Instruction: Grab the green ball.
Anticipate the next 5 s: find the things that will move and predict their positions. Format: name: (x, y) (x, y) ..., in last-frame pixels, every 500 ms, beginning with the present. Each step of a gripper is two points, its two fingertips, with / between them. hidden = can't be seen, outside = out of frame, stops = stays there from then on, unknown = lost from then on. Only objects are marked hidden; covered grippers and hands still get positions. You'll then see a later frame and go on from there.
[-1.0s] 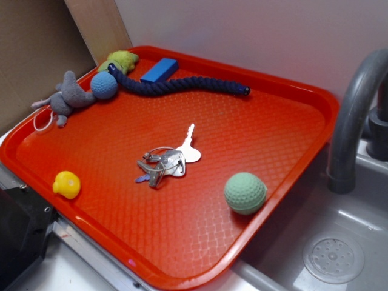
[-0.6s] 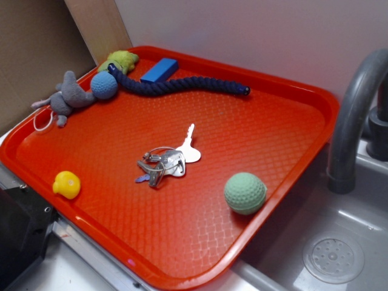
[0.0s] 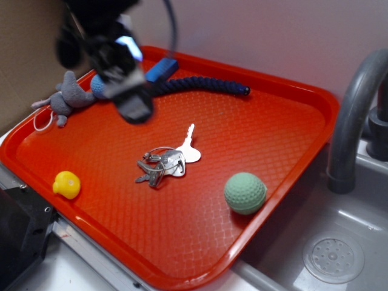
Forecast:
green dimpled ball: (245, 193) (245, 193) (245, 193) (245, 193) (245, 193) (247, 193) (249, 193) (221, 178) (98, 90) (15, 5) (11, 0)
robot's right gripper: (145, 62)/(153, 102) (263, 144)/(241, 204) (252, 176)/(210, 225) (254, 162)/(219, 208) (255, 163)/(224, 210) (259, 164)/(233, 209) (259, 178)/(241, 207) (247, 181)/(231, 204) (97, 83)/(86, 102) outside outside

